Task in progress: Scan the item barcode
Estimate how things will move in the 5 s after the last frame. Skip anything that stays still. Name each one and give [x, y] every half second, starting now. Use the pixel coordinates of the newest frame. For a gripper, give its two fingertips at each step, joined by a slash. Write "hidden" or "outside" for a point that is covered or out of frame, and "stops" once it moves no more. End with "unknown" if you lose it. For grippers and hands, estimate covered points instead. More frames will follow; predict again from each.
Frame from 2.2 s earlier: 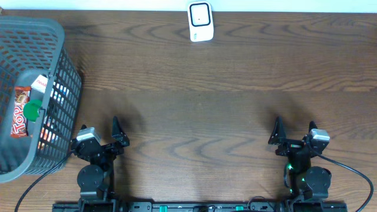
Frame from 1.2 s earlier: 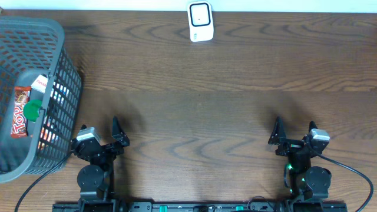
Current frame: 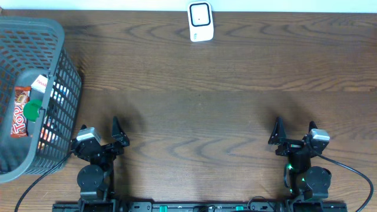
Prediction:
robot's left gripper: [85, 126]/[114, 118] [85, 126]/[114, 118] [91, 124]/[120, 119] [106, 110]/[137, 115] [103, 97]/[136, 97] [22, 62]/[58, 41] outside/[2, 66] outside/[17, 82] [21, 121]/[37, 97] [34, 129]/[49, 106] [39, 127]/[49, 112]

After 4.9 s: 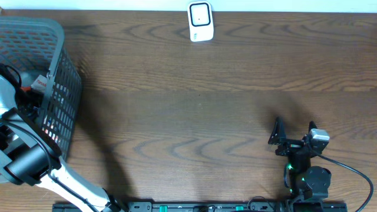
small white jar with green lid: hidden [30, 107] [66, 46] [146, 60] [176, 84] [186, 92] [187, 95] stops
robot's left gripper: [39, 127]/[49, 112] [23, 114]/[34, 97] [32, 50]/[47, 31] [142, 67]/[164, 62] [163, 90]/[179, 82] [179, 99]/[192, 90] [176, 106]/[195, 96] [173, 86]/[199, 76] [36, 58]/[67, 30] [19, 138]/[23, 104] [46, 152]/[44, 123]

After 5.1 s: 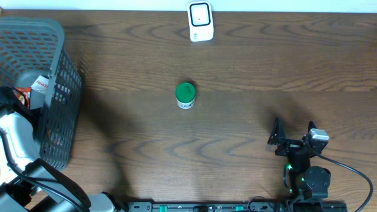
small orange packet: hidden hidden hidden [2, 94] [87, 90] [145, 95] [158, 106] stops
robot's left gripper: [46, 151]/[43, 123] [52, 153]/[50, 127] [46, 148]/[46, 135] outside [94, 82]/[99, 66] [139, 96]/[147, 83] [157, 119]/[162, 97] [140, 75]/[152, 47] outside/[11, 32] [2, 97]/[19, 69] [22, 99]/[39, 77]

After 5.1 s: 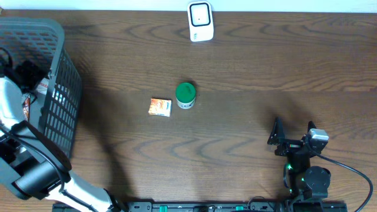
white Panadol box: [50, 90] [50, 90] [50, 90] [50, 93] [49, 98] [10, 90] [41, 59] [141, 71] [213, 89] [232, 110] [232, 114]
robot's left gripper: [24, 97]/[41, 74] [37, 102]/[51, 79] [40, 99]/[53, 77] [40, 98]/[50, 83] [47, 105]/[54, 96] outside [29, 52]/[36, 38] [133, 54]/[145, 44] [212, 82]/[223, 75] [220, 117]/[229, 100] [219, 95]/[240, 77]

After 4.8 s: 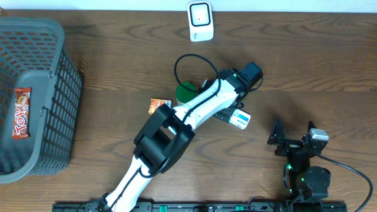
red Top chocolate bar: [22, 113] [22, 113] [22, 113] [22, 113] [22, 113] [22, 113] [23, 112] [26, 110] hidden [133, 53] [177, 96]
robot's left gripper: [221, 115]/[234, 94] [155, 35]/[190, 20] outside outside/[22, 91] [3, 132]/[29, 112] [6, 127]/[32, 110] [18, 125]/[35, 113] [32, 108]/[33, 107] outside [182, 64]/[183, 63] [227, 101]/[229, 100]

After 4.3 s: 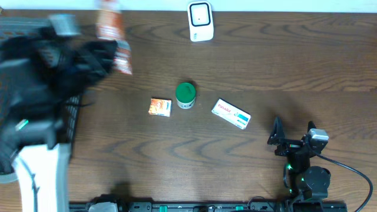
red Top chocolate bar: [115, 35] [160, 79] [204, 122] [240, 159] [243, 168] stops
robot's left gripper: [119, 44]/[120, 43] [221, 92]/[223, 91] [237, 118]/[240, 114] [237, 114]/[248, 96] [227, 46]/[224, 51] [180, 12]/outside [179, 56]/[185, 31] [136, 58]/[161, 52] [110, 39]/[139, 42] [56, 34]/[92, 25] [41, 76]/[74, 61]
robot's right gripper: [278, 118]/[307, 121] [278, 118]/[307, 121] [278, 118]/[307, 121] [278, 118]/[307, 121] [278, 118]/[307, 121] [278, 118]/[307, 121] [281, 118]/[312, 121] [277, 118]/[308, 120] [269, 121]/[294, 122] [258, 132]/[278, 133] [254, 131]/[271, 135]

